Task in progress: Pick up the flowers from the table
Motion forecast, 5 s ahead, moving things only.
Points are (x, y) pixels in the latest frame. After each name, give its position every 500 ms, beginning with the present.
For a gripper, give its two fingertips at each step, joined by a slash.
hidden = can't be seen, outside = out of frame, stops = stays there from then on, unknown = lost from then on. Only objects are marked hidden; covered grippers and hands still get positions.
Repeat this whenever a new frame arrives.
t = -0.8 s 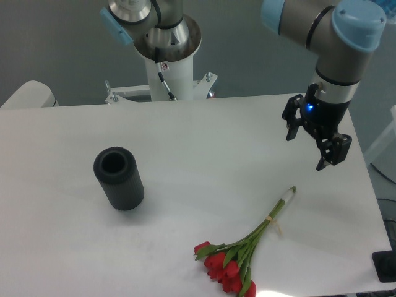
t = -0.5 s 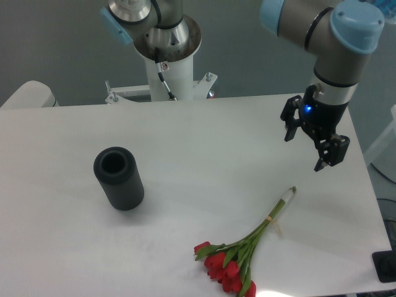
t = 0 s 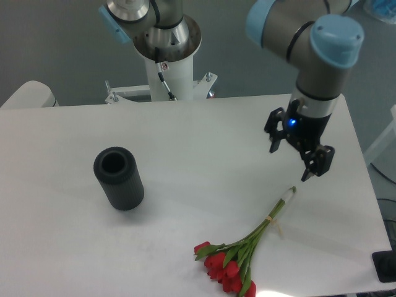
bouquet of red tulips: (243, 247) (243, 247) (243, 247) (243, 247) (243, 247) (243, 247) (242, 247) (241, 247) (231, 246) (198, 240) (169, 220)
gripper: (304, 178)/(275, 152) (273, 199)/(239, 179) (273, 228)/(239, 214) (271, 245)/(240, 229) (267, 245)/(237, 228) (264, 246)/(235, 228) (257, 246)/(237, 233) (251, 243)/(245, 240) (255, 245)/(251, 243) (222, 232)/(217, 229) (183, 204)/(177, 200)

